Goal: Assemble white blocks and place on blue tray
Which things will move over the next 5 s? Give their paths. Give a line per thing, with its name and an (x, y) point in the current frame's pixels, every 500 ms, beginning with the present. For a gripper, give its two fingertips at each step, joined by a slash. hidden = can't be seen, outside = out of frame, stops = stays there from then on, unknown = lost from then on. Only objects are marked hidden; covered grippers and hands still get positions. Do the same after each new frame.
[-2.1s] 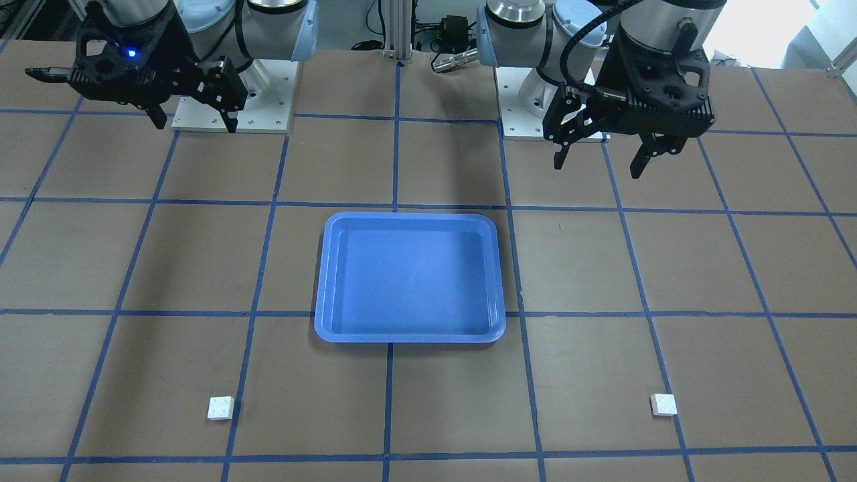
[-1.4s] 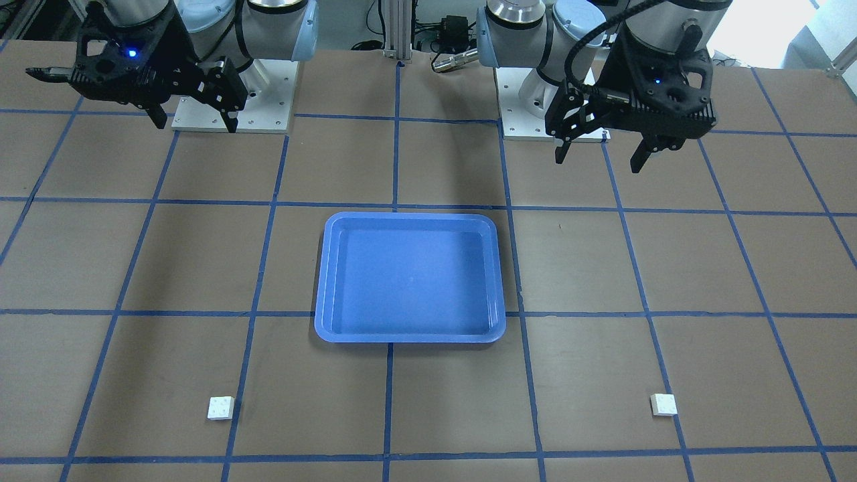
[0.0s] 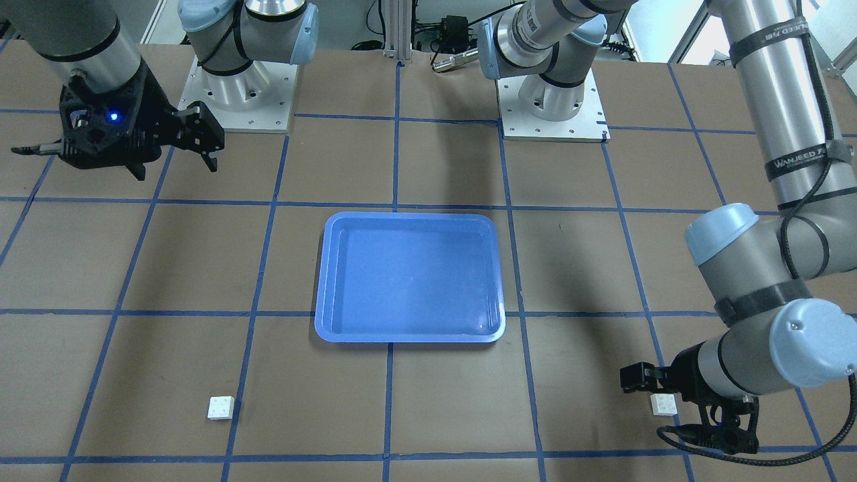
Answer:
small white block: (663, 404) (663, 404) (657, 400) (636, 386) (615, 372) hidden hidden hidden hidden hidden hidden
robot's left gripper: (679, 390)/(626, 383) (686, 403)/(636, 398) (674, 406)/(642, 402) (671, 403)/(651, 401) (622, 372)/(602, 369) (536, 316)/(516, 313) (458, 281)/(439, 279) (425, 263)/(407, 262) (426, 263)/(409, 263) (440, 274)/(423, 275) (440, 277)/(423, 278)
robot's right gripper: (211, 169)/(145, 177) (140, 227)/(70, 241) (90, 267)/(16, 291) (88, 281)/(14, 308) (123, 296)/(60, 337) (150, 313)/(105, 363) (166, 320)/(136, 372) (184, 334)/(159, 389) (197, 347)/(174, 402) (203, 363)/(185, 420) (213, 375)/(200, 431)

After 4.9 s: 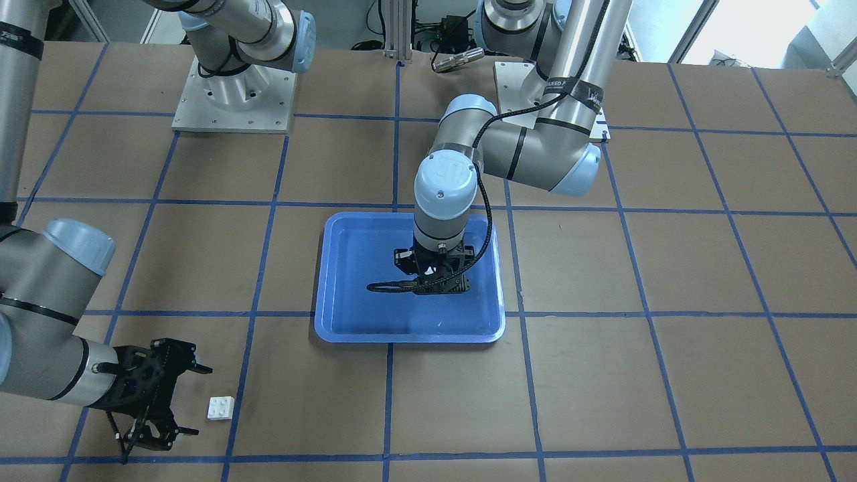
small white block: (221, 407) (221, 407) (221, 407) (221, 406) (222, 402) (223, 397) (224, 382) (276, 337) (320, 305) (356, 283) (374, 280)
robot's left gripper: (440, 276)/(423, 277) (439, 279)/(422, 280) (445, 278)/(416, 280) (446, 278)/(414, 280) (473, 286)/(440, 285) (469, 280)/(468, 280) (452, 277)/(452, 277) stops
robot's right gripper: (211, 373)/(197, 430) (219, 375)/(207, 431) (224, 376)/(214, 427) (226, 378)/(217, 425) (226, 379)/(218, 424) (227, 387)/(223, 409) (228, 372)/(223, 394) (280, 330)/(276, 352) (321, 285)/(317, 304) (359, 272)/(357, 289) (378, 271)/(377, 288)

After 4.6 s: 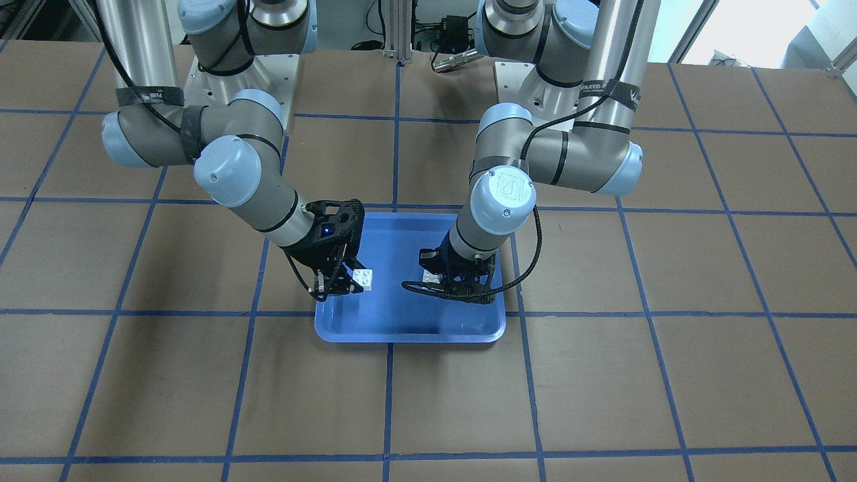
small white block: (362, 280) (376, 280) (388, 279) (397, 278) (403, 277) stops
robot's right gripper: (363, 271)/(360, 288) (380, 271)/(378, 288) (391, 271)/(390, 287) (400, 271)/(399, 287) (405, 271)/(404, 287) (406, 270)/(405, 287) (407, 270)/(405, 286) (408, 272)/(406, 288) (408, 273)/(406, 289) (413, 269)/(410, 286) (416, 258)/(407, 296)

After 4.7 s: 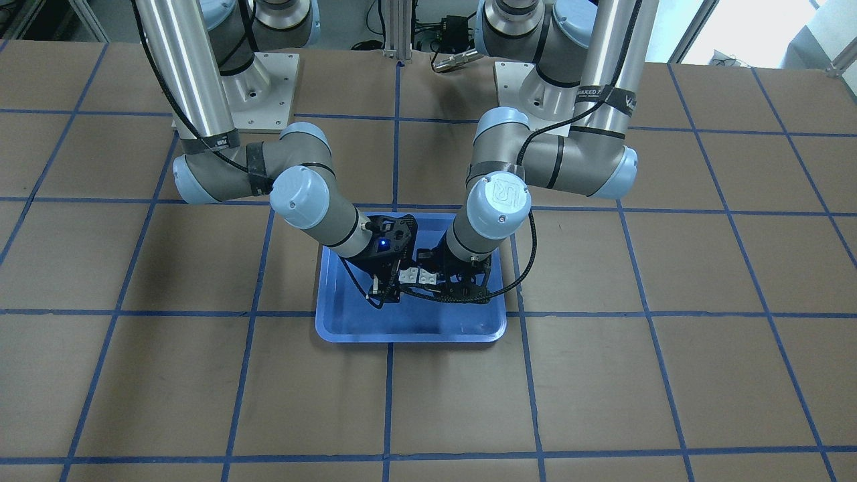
robot's right gripper: (415, 266)/(411, 290) (415, 254)/(402, 296) (396, 244)/(365, 282) (347, 247)/(300, 272) (299, 240)/(244, 250) (240, 199)/(181, 196) (229, 168)/(171, 159) (223, 157)/(164, 148) (219, 149)/(158, 140) (213, 138)/(152, 127) (213, 137)/(152, 124)

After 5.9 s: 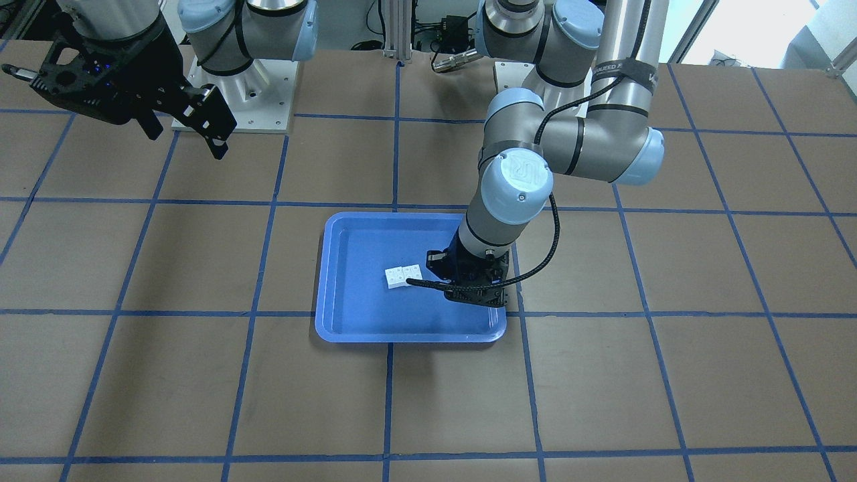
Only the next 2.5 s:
robot's left gripper: (454, 285)/(454, 285) (525, 261)/(525, 261) (564, 212)/(564, 212) (591, 179)/(576, 177) (616, 177)/(560, 169) (619, 178)/(560, 169)

